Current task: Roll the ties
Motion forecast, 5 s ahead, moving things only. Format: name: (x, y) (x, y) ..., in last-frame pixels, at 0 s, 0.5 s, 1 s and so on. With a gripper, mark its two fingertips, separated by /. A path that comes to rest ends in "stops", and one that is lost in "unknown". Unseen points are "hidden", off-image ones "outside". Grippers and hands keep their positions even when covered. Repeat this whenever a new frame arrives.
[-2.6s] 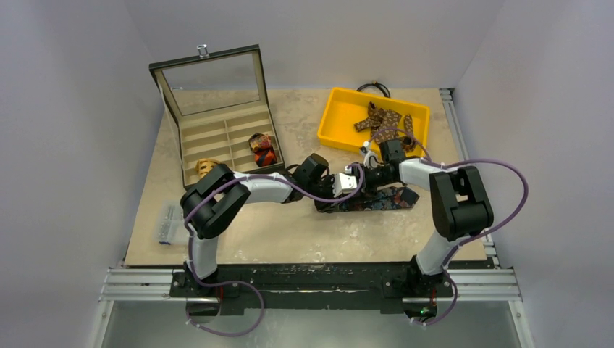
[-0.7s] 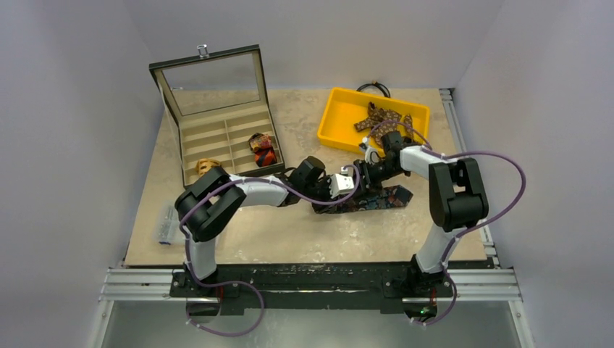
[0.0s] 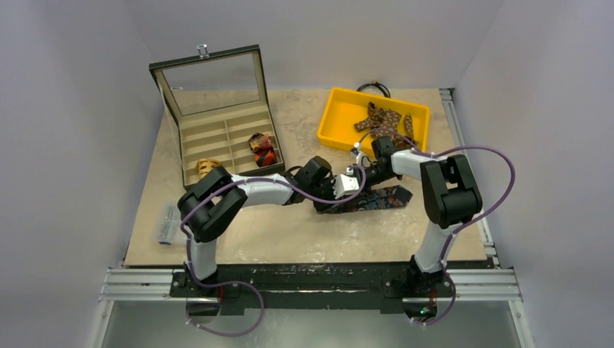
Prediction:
robot's right gripper: (339, 203)/(339, 203) (348, 205)/(348, 205) (350, 207)/(350, 207) (342, 212)/(342, 212) (341, 211)/(341, 211) (351, 188)/(355, 188) (372, 185)/(379, 185) (369, 189)/(375, 190) (368, 190)/(373, 191) (373, 188)/(373, 188) (378, 198)/(378, 198)

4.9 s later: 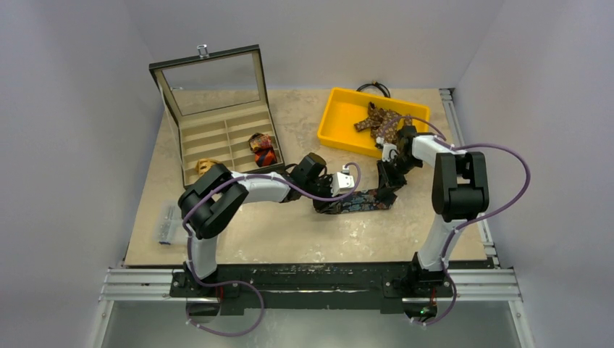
robot's right gripper: (378, 197)/(378, 197) (379, 198)/(379, 198) (377, 191)/(377, 191) (373, 179)/(386, 177) (350, 186)/(357, 189) (334, 191)/(340, 194) (335, 196)/(338, 198) (339, 197)/(339, 197) (343, 199)/(343, 199) (344, 199)/(344, 199) (343, 193)/(350, 196)

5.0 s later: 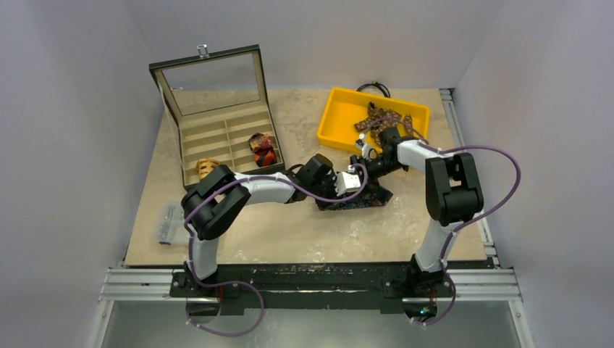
robot's left gripper: (334, 197)/(337, 206) (333, 193)/(337, 208) (326, 162)/(338, 185) (324, 191)/(331, 213) (336, 187)/(341, 206) (342, 192)/(344, 202) (335, 197)/(337, 206) (335, 197)/(338, 205) (335, 198)/(338, 205) (338, 190)/(343, 206) (341, 196)/(343, 203)
robot's right gripper: (342, 194)/(349, 196) (343, 197)/(343, 197) (344, 197)/(344, 197) (344, 197)/(344, 197) (346, 199)/(346, 199) (346, 199)/(346, 199) (357, 190)/(361, 191) (345, 188)/(351, 190) (342, 194)/(342, 194) stops

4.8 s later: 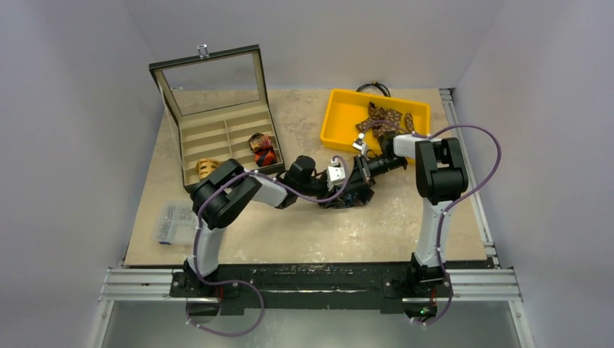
robot's left gripper: (343, 195)/(345, 202) (335, 199)/(337, 207) (336, 198)/(338, 206) (337, 193)/(341, 209) (335, 198)/(337, 206) (336, 198)/(338, 207) (336, 198)/(338, 207) (337, 198)/(338, 207) (337, 198)/(338, 206) (330, 190)/(336, 212) (335, 201)/(337, 223)
robot's right gripper: (344, 193)/(344, 193) (341, 193)/(348, 197) (340, 197)/(340, 197) (344, 200)/(344, 200) (343, 198)/(347, 200) (345, 196)/(353, 200) (351, 197)/(364, 204) (338, 192)/(348, 200) (340, 195)/(343, 197) stops

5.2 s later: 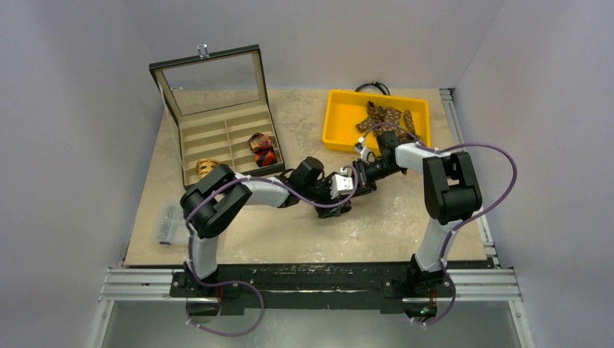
dark floral tie: (340, 200) (340, 200) (325, 162) (310, 124) (296, 119) (293, 120) (290, 121) (276, 126) (258, 133) (238, 127) (226, 131)
robot's left gripper: (338, 199)/(341, 215) (333, 196)/(337, 218) (288, 150)/(301, 164) (276, 144)/(283, 146) (276, 134)/(285, 133) (286, 122)/(290, 122) (290, 120)/(291, 120) (274, 130)/(279, 128) (254, 139)/(261, 138) (235, 130)/(243, 128) (221, 130)/(231, 127)
robot's right gripper: (343, 198)/(343, 198) (343, 195)/(343, 195) (340, 169)/(340, 169) (321, 122)/(321, 122) (303, 118)/(303, 118) (297, 121)/(297, 121) (297, 120)/(297, 120) (302, 115)/(316, 107) (342, 120)/(366, 103) (357, 114)/(379, 92) (358, 118)/(380, 95)

